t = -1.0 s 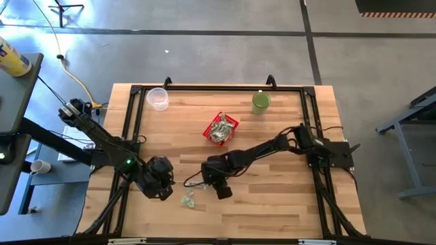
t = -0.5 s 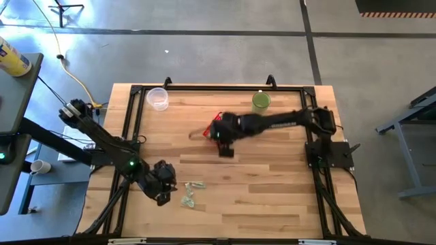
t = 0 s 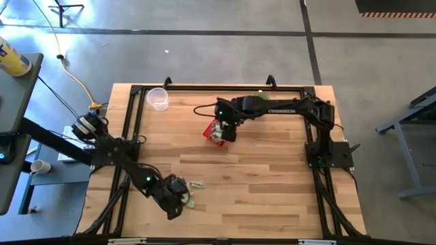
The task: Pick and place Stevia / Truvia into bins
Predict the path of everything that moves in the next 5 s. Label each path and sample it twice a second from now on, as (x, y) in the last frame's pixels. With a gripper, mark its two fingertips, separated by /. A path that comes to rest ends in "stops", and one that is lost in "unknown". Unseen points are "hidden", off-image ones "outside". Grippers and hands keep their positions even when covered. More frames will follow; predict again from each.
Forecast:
green and white sweetener packet: (189, 202) (187, 203) hidden hidden (220, 130) stops
green and white sweetener packet: (189, 189) (189, 186) (189, 185) (189, 184) (189, 184) (189, 184) (189, 184) hidden hidden (218, 128) (218, 128)
robot's left gripper: (183, 199)/(184, 206) (186, 198)/(186, 208) (182, 185)/(182, 187) (209, 131)/(209, 132) (207, 128)/(209, 138) (189, 175)/(187, 186) (191, 180)/(187, 190) (184, 172)/(184, 174) (216, 124)/(216, 129) (189, 141)/(189, 151) (168, 146)/(170, 153)
robot's right gripper: (225, 129)/(227, 121) (235, 146)/(237, 130) (249, 149)/(253, 133) (261, 163)/(270, 151) (244, 169)/(251, 156) (231, 171)/(233, 156) (235, 169)/(238, 154) (244, 163)/(247, 148) (245, 156)/(251, 144) (222, 174)/(224, 161) (202, 188)/(204, 175)

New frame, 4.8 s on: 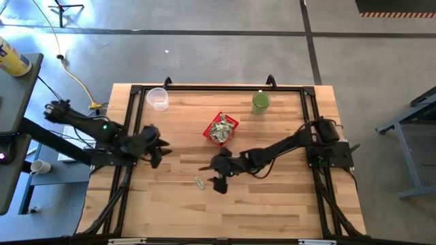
green and white sweetener packet: (200, 182) hidden hidden hidden hidden (219, 127) stops
robot's left gripper: (170, 144)/(173, 152) (168, 149)/(170, 156) (167, 151)/(168, 159) (168, 145)/(170, 153) (179, 153)/(182, 160) (173, 110)/(178, 116) (184, 130)/(184, 136) (162, 122)/(163, 126) (159, 134)/(162, 138) stops
robot's right gripper: (208, 180)/(211, 168) (198, 185)/(202, 172) (206, 182)/(206, 181) (216, 121)/(216, 120) (224, 133)/(228, 123) (274, 149)/(284, 138) (275, 156)/(270, 144) (284, 152)/(277, 140) (273, 145)/(272, 133) stops

